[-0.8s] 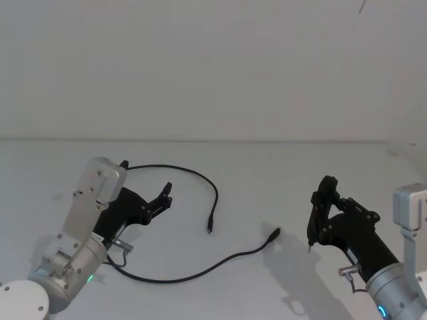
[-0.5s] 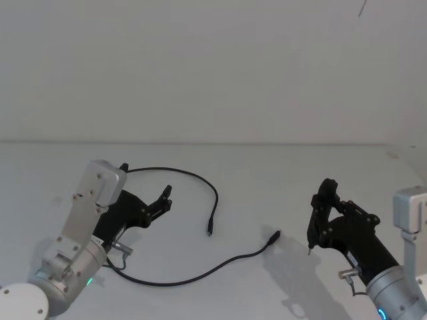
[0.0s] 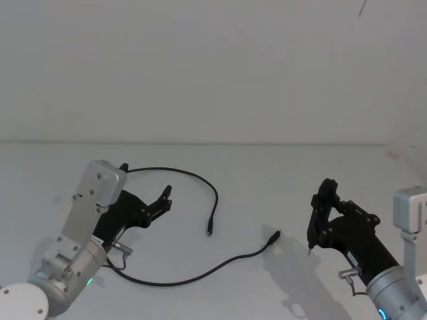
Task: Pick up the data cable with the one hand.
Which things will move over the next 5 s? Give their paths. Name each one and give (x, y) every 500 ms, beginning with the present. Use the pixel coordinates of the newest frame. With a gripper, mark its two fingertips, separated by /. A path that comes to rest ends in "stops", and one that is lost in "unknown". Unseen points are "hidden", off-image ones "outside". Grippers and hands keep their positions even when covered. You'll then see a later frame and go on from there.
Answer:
left gripper: (126, 164)/(169, 186) (133, 164)/(175, 188) (146, 168)/(187, 193) (175, 177)/(212, 204) (203, 191)/(238, 220) (218, 207)/(253, 237) (225, 220)/(260, 250) (228, 229)/(261, 258) (230, 234)/(260, 261) (233, 238)/(257, 259) (237, 242)/(252, 256)

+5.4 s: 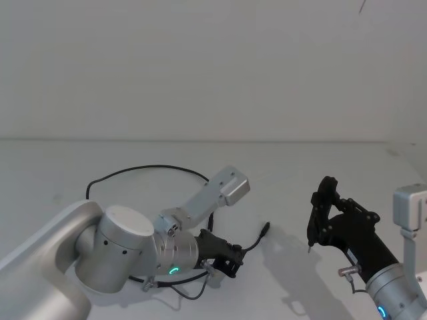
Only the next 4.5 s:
black voltage tester pen: (320, 211) (322, 206) (324, 200) (329, 181) (338, 159) (339, 154) (337, 155) (336, 155) (333, 155) (330, 154)
left gripper: (241, 248)/(246, 253) (243, 247)/(247, 252) (244, 246)/(249, 251) (247, 234)/(251, 240) (244, 228)/(247, 234) (242, 226)/(245, 233) stops
right gripper: (316, 195)/(333, 193) (317, 190)/(335, 188) (319, 185)/(337, 183) (325, 165)/(343, 163) (335, 143)/(352, 141) (336, 139)/(352, 137) (335, 139)/(351, 137) (333, 139)/(349, 137) (330, 138)/(346, 137) (328, 138)/(344, 136)

